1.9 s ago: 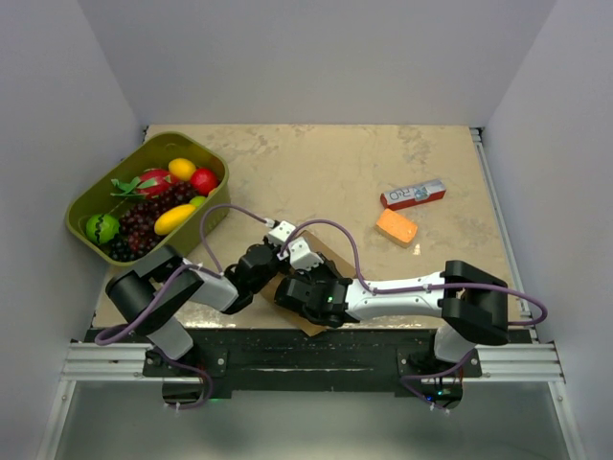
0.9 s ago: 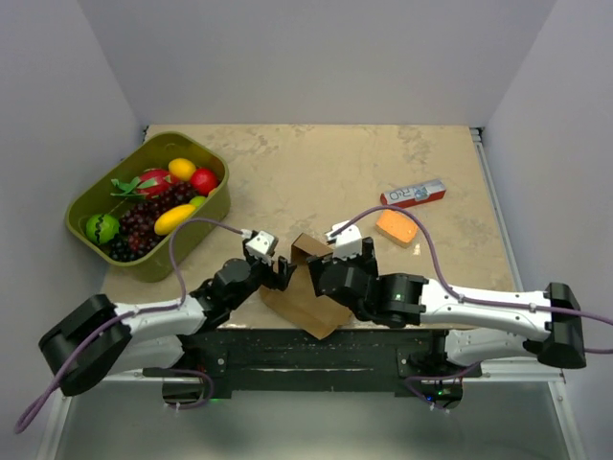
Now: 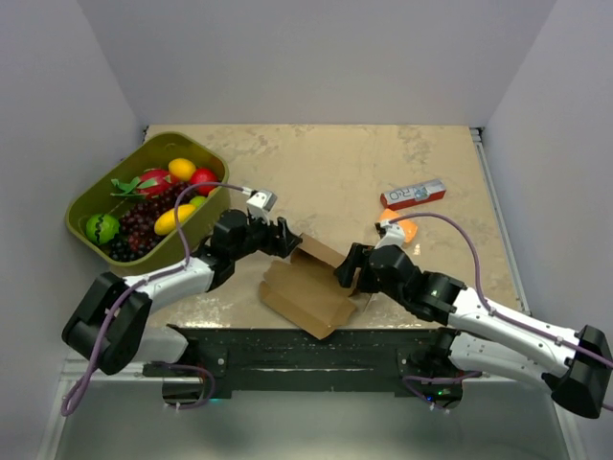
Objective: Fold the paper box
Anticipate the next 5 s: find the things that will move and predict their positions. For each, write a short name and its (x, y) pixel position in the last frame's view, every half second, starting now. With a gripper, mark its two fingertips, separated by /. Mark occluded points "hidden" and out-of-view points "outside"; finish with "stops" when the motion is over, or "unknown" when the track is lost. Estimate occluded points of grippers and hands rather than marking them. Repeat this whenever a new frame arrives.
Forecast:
robot's left gripper: (283, 230)/(301, 238) (289, 232)/(304, 240) (293, 235)/(303, 240) (295, 239)/(301, 242) (285, 245)/(291, 247) stops
robot's right gripper: (335, 271)/(358, 273) (339, 274)/(360, 278) (342, 267)/(362, 272) (345, 268)/(361, 272) (341, 257)/(355, 259) (337, 247)/(350, 249) (337, 247)/(347, 250) (338, 247)/(342, 249) (347, 245)/(363, 248) (339, 265)/(349, 264) (368, 239)/(387, 240)

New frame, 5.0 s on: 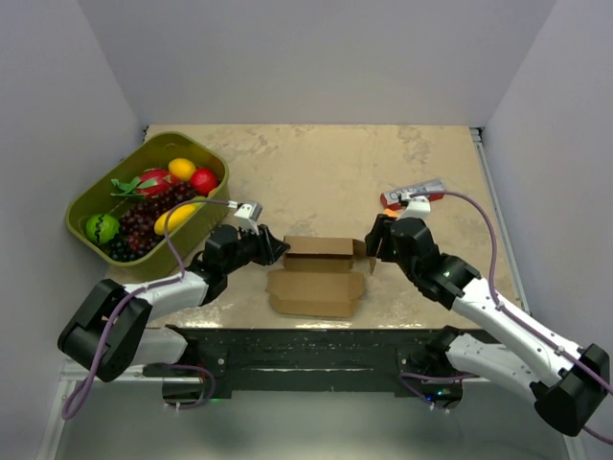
robot's right gripper: (366, 238)/(386, 239) (367, 284)/(374, 284) (354, 289)/(358, 289) (360, 289)/(361, 289) (360, 289)/(361, 289) (352, 275)/(372, 277) (364, 266)/(385, 267) (371, 256)/(372, 257) (364, 256)/(364, 256) (368, 257)/(368, 257) (361, 260)/(361, 260)

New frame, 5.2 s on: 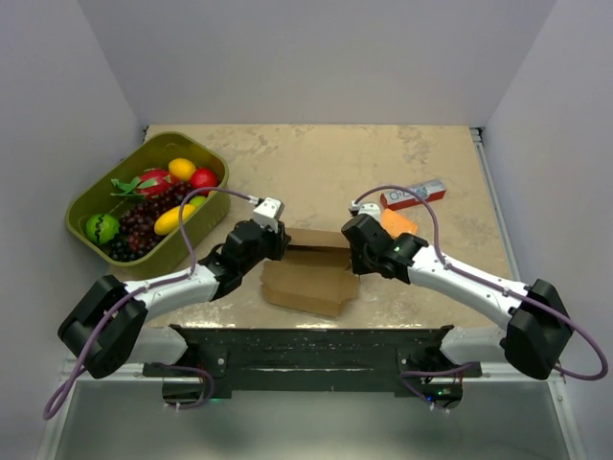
robot's right gripper: (357, 263)/(357, 263) (350, 265)/(350, 265) (336, 261)/(341, 261) (347, 248)/(376, 248) (370, 256)/(394, 257) (351, 269)/(373, 267) (344, 255)/(368, 253) (346, 255)/(362, 253) (344, 248)/(359, 245) (339, 245)/(352, 242) (349, 242)/(351, 241)

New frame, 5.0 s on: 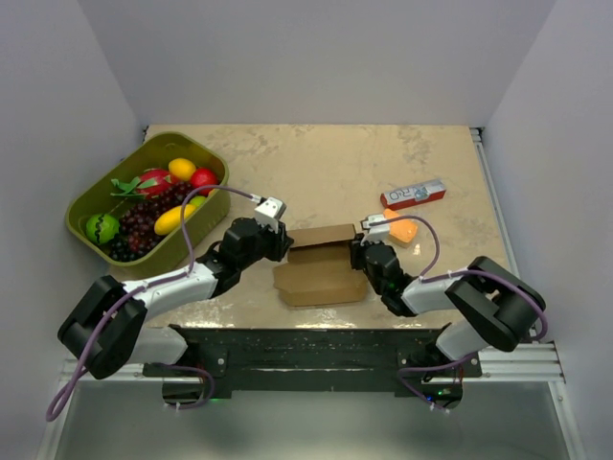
brown paper box: (321, 265) (319, 262) (317, 254) (316, 262) (314, 269) (314, 270) (313, 269) (311, 254) (310, 254) (309, 268) (307, 271)
robot's left gripper: (287, 237)/(293, 240) (287, 236)/(292, 239) (286, 239)/(292, 242) (265, 225)/(288, 235) (271, 238)/(293, 245) (268, 235)/(288, 239) (278, 240)/(286, 242) (280, 245)/(286, 246) (272, 242)/(286, 246) stops
robot's right gripper: (349, 242)/(351, 241) (350, 239)/(352, 239) (353, 237)/(355, 237) (348, 245)/(350, 245) (344, 247)/(346, 247) (343, 247)/(345, 247) (343, 246)/(345, 246) (347, 239)/(348, 239) (347, 242)/(348, 243) (339, 247)/(340, 247) (335, 248)/(336, 248)

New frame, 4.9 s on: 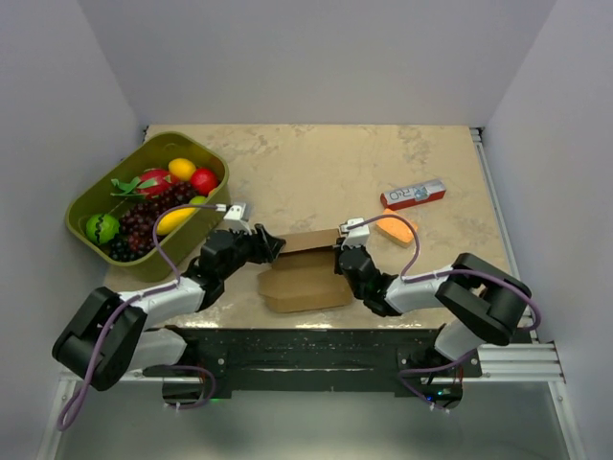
robot's left gripper: (270, 237)/(283, 240) (271, 238)/(280, 239) (273, 237)/(282, 239) (273, 237)/(282, 239) (274, 237)/(282, 239) (275, 237)/(283, 239) (275, 237)/(283, 238) (269, 228)/(288, 233) (293, 220)/(313, 233) (297, 202)/(317, 221) (294, 214)/(313, 233)
robot's right gripper: (335, 248)/(336, 248) (334, 257)/(342, 255) (337, 260)/(354, 257) (334, 252)/(350, 249) (338, 249)/(344, 248) (341, 245)/(342, 245) (341, 244)/(343, 244) (332, 245)/(358, 243) (351, 247)/(382, 249) (353, 281)/(375, 282) (353, 294)/(360, 294)

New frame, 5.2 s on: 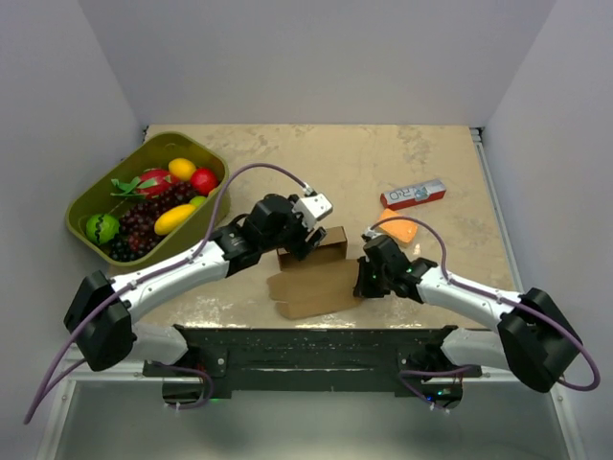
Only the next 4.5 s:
brown paper box: (314, 273) (313, 271) (312, 270) (310, 267) (307, 252) (304, 239) (304, 236) (305, 240) (294, 242) (284, 244)
robot's left gripper: (303, 223)/(319, 243) (295, 223)/(311, 244) (293, 229)/(304, 243) (297, 235)/(301, 239) (288, 233)/(292, 236) (288, 234)/(292, 236) (290, 235)/(294, 236) (290, 235)/(295, 237) (271, 213)/(292, 222) (242, 184)/(269, 195)
robot's right gripper: (355, 293)/(355, 293) (355, 277)/(355, 277) (354, 275)/(354, 274) (341, 267)/(361, 264) (334, 240)/(362, 241) (280, 284)/(310, 278) (272, 277)/(306, 276) (296, 266)/(317, 267) (315, 259)/(322, 258) (315, 244)/(319, 241)

